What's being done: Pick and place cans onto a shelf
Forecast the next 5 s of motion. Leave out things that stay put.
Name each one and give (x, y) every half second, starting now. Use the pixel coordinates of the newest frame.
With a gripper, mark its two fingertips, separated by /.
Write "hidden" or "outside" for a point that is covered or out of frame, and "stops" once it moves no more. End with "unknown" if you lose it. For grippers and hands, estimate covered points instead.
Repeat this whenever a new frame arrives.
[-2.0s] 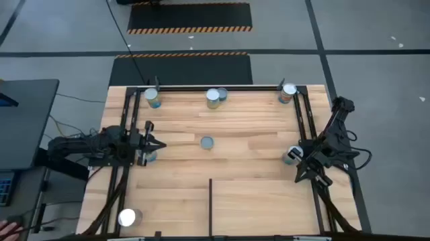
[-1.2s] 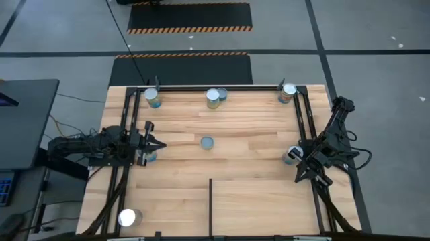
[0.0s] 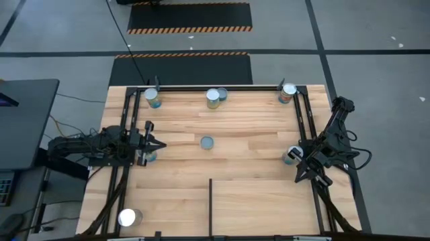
robot's left gripper: (167, 145)/(166, 146) (167, 145)/(166, 146) (164, 140)/(163, 141) (166, 124)/(166, 125) (153, 121)/(155, 125) (156, 130)/(157, 142) (140, 137)/(147, 149) (140, 139)/(150, 149) (141, 142)/(150, 151) stops

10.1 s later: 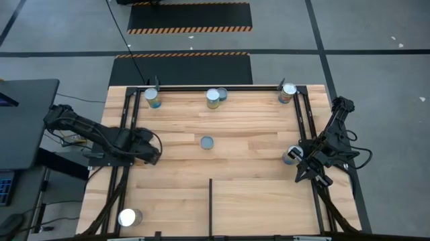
can with blue label: hidden hidden hidden hidden hidden (148, 151) (148, 151) (152, 149) (157, 144) (159, 142) (160, 142)
robot's left gripper: (141, 147)/(154, 154) (141, 147)/(154, 155) (141, 147)/(154, 154) (143, 146)/(156, 153) (163, 168)/(168, 173) (140, 174)/(145, 176) (142, 165)/(154, 169) (141, 154)/(156, 157) (148, 144)/(162, 148) (148, 141)/(163, 145) (149, 139)/(165, 142)

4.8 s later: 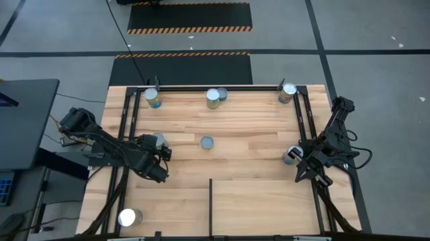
can with blue label: (160, 142) (160, 142) (161, 139) (159, 136) (161, 135) (181, 141) (202, 163) (224, 185) (228, 190) stops
robot's left gripper: (149, 140)/(164, 144) (152, 138)/(167, 139) (153, 136)/(168, 138) (152, 136)/(167, 136) (155, 132)/(169, 133) (178, 136)/(190, 145) (201, 162)/(207, 180) (225, 178)/(233, 197) (226, 177)/(234, 194) (226, 179)/(233, 197) (228, 179)/(236, 198)

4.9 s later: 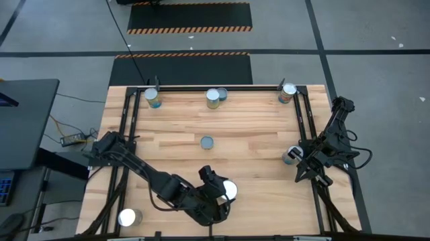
robot's left gripper: (228, 179)/(235, 198) (224, 179)/(230, 201) (170, 202)/(173, 225) (162, 198)/(168, 217) (150, 148)/(161, 161) (171, 134)/(181, 147) (173, 124)/(185, 134) (175, 128)/(186, 139) (176, 130)/(187, 141) stops
robot's right gripper: (296, 182)/(295, 182) (296, 182)/(295, 182) (296, 182)/(295, 182) (296, 182)/(296, 181) (302, 176)/(301, 175) (315, 158)/(314, 157) (282, 126)/(283, 125) (281, 125)/(281, 125) (281, 112)/(281, 112) (294, 139)/(297, 135) (288, 147)/(299, 138)

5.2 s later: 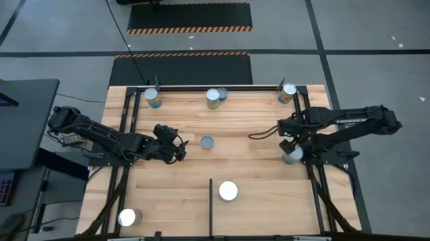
can with blue label: (292, 155) (296, 156) (297, 156) (297, 156) (291, 153) (276, 151) (273, 165) (281, 189) (283, 195) (281, 190) (276, 182)
robot's left gripper: (179, 130)/(189, 141) (179, 130)/(189, 141) (179, 130)/(189, 141) (179, 130)/(189, 141) (179, 130)/(189, 141) (179, 130)/(189, 141) (179, 130)/(189, 141) (179, 130)/(189, 141) (180, 130)/(190, 141) (183, 130)/(194, 140) (205, 136)/(207, 152)
robot's right gripper: (287, 149)/(300, 139) (290, 153)/(300, 140) (292, 159)/(301, 147) (295, 162)/(301, 148) (297, 160)/(302, 149) (278, 152)/(280, 138) (286, 176)/(282, 159) (295, 193)/(282, 178) (300, 194)/(285, 180) (298, 190)/(283, 175) (292, 184)/(279, 170)

